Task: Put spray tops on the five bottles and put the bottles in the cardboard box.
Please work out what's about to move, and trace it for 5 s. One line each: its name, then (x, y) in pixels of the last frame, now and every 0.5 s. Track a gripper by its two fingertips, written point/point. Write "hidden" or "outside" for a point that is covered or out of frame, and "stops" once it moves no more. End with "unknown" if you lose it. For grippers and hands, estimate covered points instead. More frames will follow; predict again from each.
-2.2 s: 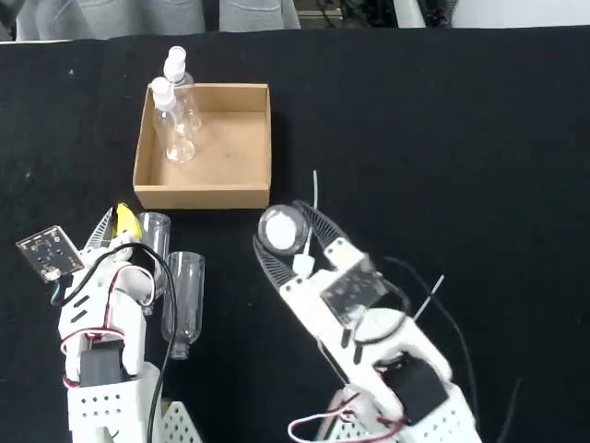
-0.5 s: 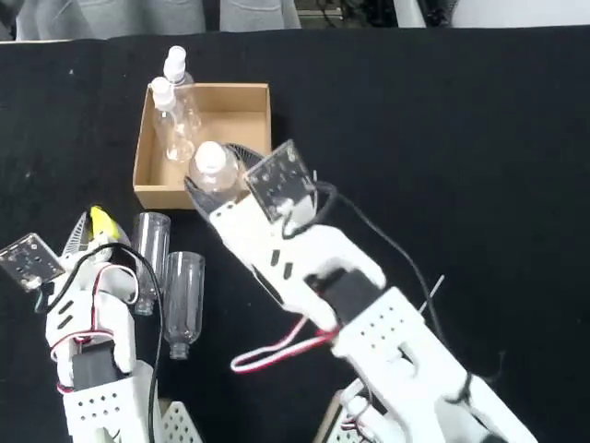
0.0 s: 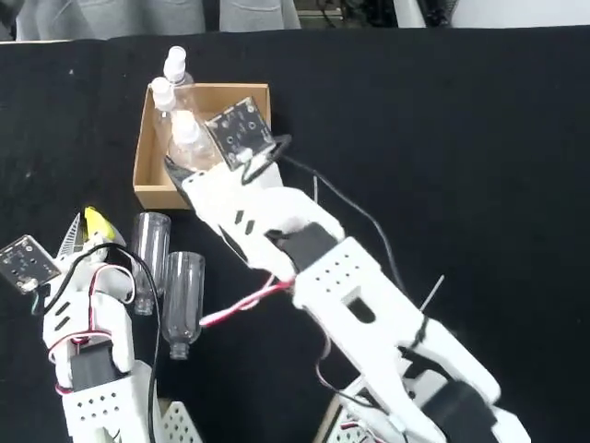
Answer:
clear bottle with white spray top: (193, 150) (174, 134) (166, 136) (163, 143) (161, 149) (162, 150) (163, 152) (165, 154) (166, 157) stops
right gripper: (166, 157)/(207, 128) (149, 143)/(191, 118) (145, 145)/(185, 121) (141, 151)/(182, 130) (139, 156)/(180, 137) (140, 158)/(181, 139) (142, 160)/(183, 142) (143, 164)/(184, 146) (144, 169)/(187, 152) (145, 172)/(189, 155) (148, 172)/(190, 156)

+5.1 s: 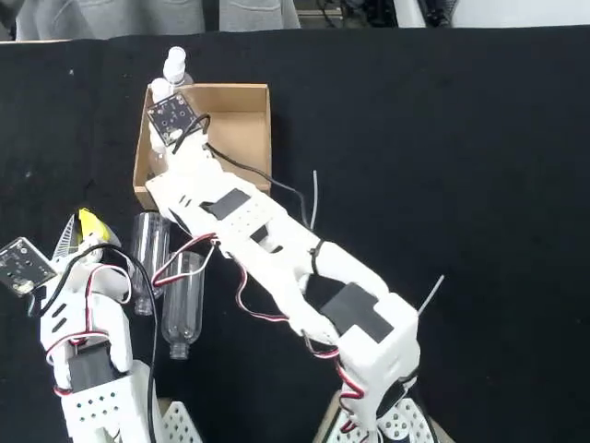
clear uncapped bottle: (183, 303) (183, 303) (183, 303) (183, 303) (183, 303) (183, 303) (185, 305) (190, 307) (199, 301) (217, 288) (241, 262)
left gripper: (74, 215)/(81, 209) (60, 218)/(68, 212) (47, 220)/(54, 215) stops
right gripper: (148, 172)/(191, 156) (151, 187)/(193, 174) (153, 202)/(196, 191) (159, 225)/(201, 219) (162, 253)/(206, 251) (161, 284)/(209, 283) (167, 293)/(212, 294) (172, 294)/(212, 297) (180, 286)/(220, 290) (199, 270)/(238, 279) (227, 240)/(264, 255)

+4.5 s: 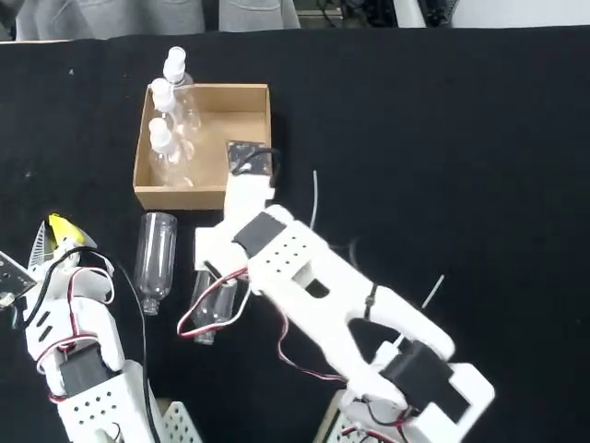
clear uncapped bottle: (217, 288) (241, 262) (294, 249) (347, 239) (380, 247) (385, 253) (390, 259) (392, 268) (387, 289) (388, 301) (388, 301)
white spray top with tube: (404, 332) (404, 332) (404, 332) (404, 332) (404, 332) (404, 332) (404, 332) (407, 335) (418, 348) stops
right gripper: (199, 270)/(238, 279) (227, 240)/(264, 255) (286, 225)/(317, 248) (348, 215)/(371, 247) (386, 223)/(402, 259) (393, 230)/(406, 267) (399, 237)/(409, 275) (404, 244)/(413, 284) (402, 246)/(419, 291) (403, 240)/(428, 279) (400, 239)/(433, 269)

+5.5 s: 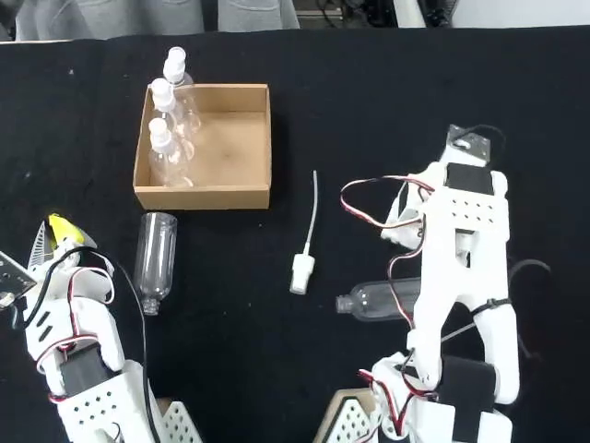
clear uncapped bottle: (388, 301) (388, 301) (388, 301) (388, 301) (388, 301) (388, 301) (388, 301) (388, 301) (389, 299) (390, 297) (390, 289)
right gripper: (396, 238)/(439, 259) (398, 261)/(433, 252) (393, 284)/(420, 249) (368, 307)/(387, 266) (367, 313)/(381, 269) (367, 319)/(374, 272) (368, 322)/(372, 274) (369, 323)/(371, 277) (374, 319)/(374, 279) (378, 317)/(378, 278) (375, 304)/(383, 269)

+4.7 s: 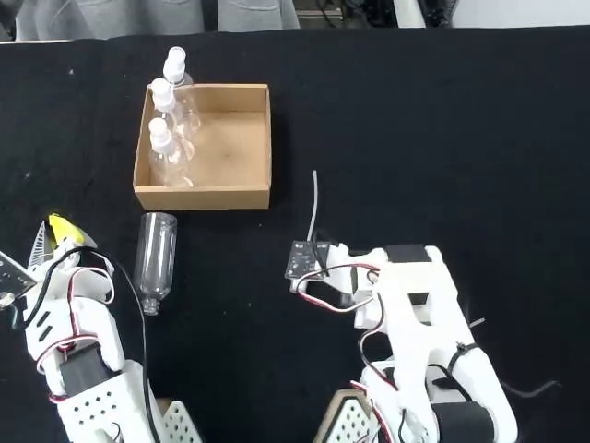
clear uncapped bottle: (391, 297) (390, 283) (389, 269) (374, 260) (365, 258) (364, 259) (366, 260) hidden hidden hidden (443, 325)
left gripper: (44, 221)/(52, 215) (49, 219)/(56, 213) (53, 217)/(61, 211) (53, 217)/(61, 211) (53, 217)/(61, 210) (57, 216)/(65, 211) (73, 217)/(82, 214) (103, 223)/(112, 221) (132, 228)/(141, 227) (150, 231)/(159, 230) (160, 231)/(170, 231)
right gripper: (378, 317)/(378, 278) (372, 295)/(387, 263) (367, 272)/(395, 247) (351, 255)/(387, 239) (343, 252)/(384, 238) (345, 247)/(389, 234) (352, 240)/(396, 225) (360, 235)/(404, 220) (367, 230)/(412, 215) (386, 261)/(425, 238) (411, 316)/(441, 280)

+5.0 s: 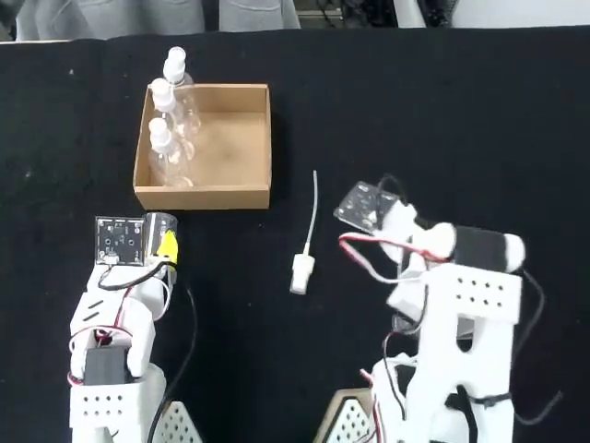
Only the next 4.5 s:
clear uncapped bottle: (443, 325) (443, 322) (443, 321) (446, 313) (448, 315) (455, 304) (439, 289) (403, 280) (382, 269) (378, 247)
right gripper: (411, 316)/(441, 280) (431, 330)/(442, 286) (435, 338)/(441, 293) (435, 332)/(441, 293) (437, 333)/(442, 294) (438, 319)/(453, 282) (419, 300)/(443, 268) (382, 284)/(414, 261) (361, 268)/(398, 253) (358, 246)/(395, 234)

